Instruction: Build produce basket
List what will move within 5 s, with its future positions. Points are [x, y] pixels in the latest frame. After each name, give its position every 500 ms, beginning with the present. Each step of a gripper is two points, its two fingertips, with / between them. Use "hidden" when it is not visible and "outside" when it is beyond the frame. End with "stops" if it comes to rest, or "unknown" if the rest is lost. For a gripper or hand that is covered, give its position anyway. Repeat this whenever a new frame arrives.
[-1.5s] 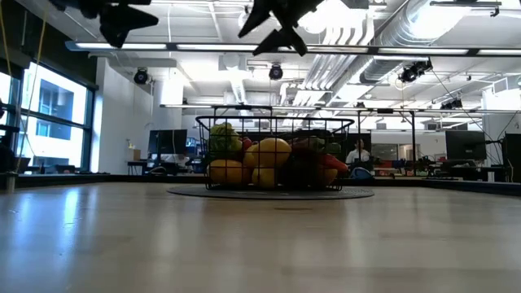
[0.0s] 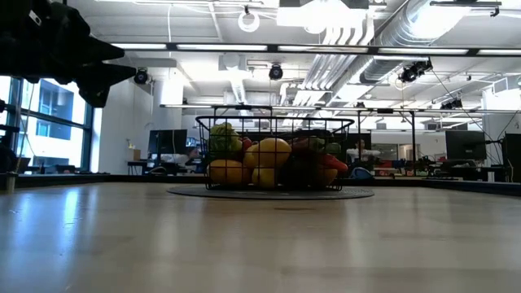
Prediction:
robot's right gripper: outside [354, 22]/[358, 37] [376, 37]/[376, 55] [396, 50]/[393, 68] [400, 74]/[397, 91] stops

